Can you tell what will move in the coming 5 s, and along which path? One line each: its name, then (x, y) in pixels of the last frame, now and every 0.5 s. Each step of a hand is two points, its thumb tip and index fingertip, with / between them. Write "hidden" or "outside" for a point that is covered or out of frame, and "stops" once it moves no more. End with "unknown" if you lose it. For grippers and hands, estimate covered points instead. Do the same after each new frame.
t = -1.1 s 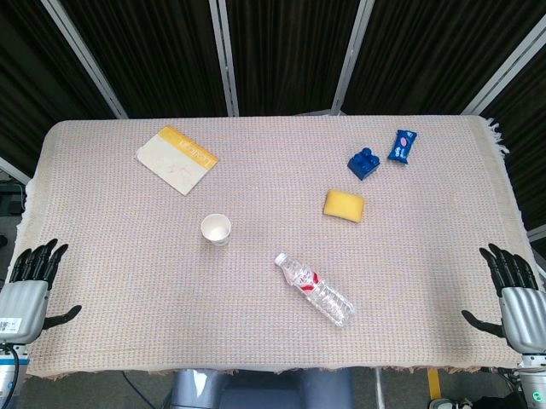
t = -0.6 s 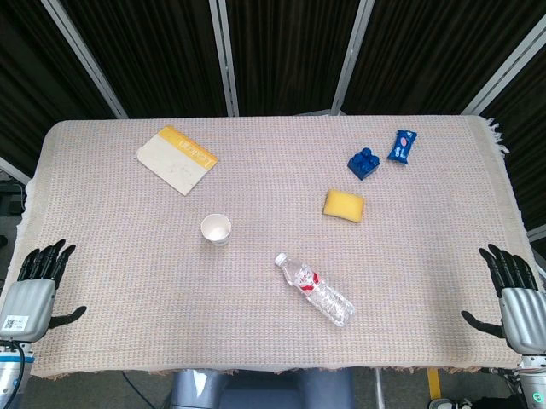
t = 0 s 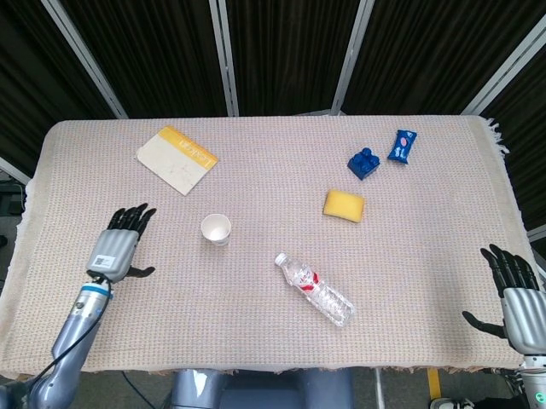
white paper cup: (217, 230) (217, 230) (217, 230) (218, 233) (220, 248) (207, 263) (193, 256) (192, 257) (193, 260) (201, 259) (210, 263)
left robot hand: (154, 269)/(155, 210) (199, 255)/(205, 205) (207, 244)/(213, 207) (215, 245)/(219, 215) (218, 253)/(220, 236) (206, 270)/(207, 248) (196, 273)/(201, 230) (197, 269)/(207, 239) (202, 270)/(209, 245) (209, 270)/(213, 248) (219, 272)/(218, 250)

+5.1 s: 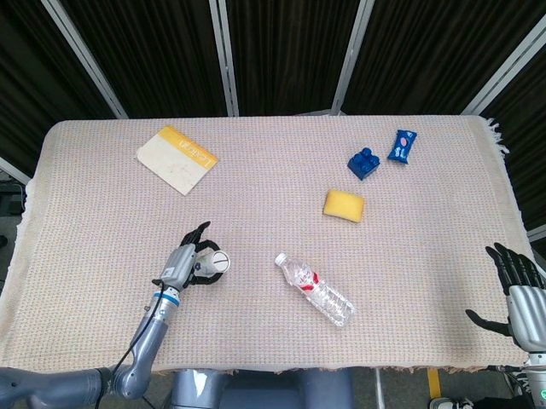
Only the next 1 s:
white paper cup: (212, 263) (200, 263) (200, 263)
left robot hand: (221, 273)/(218, 251) (205, 273)/(206, 248) (168, 268)/(160, 218)

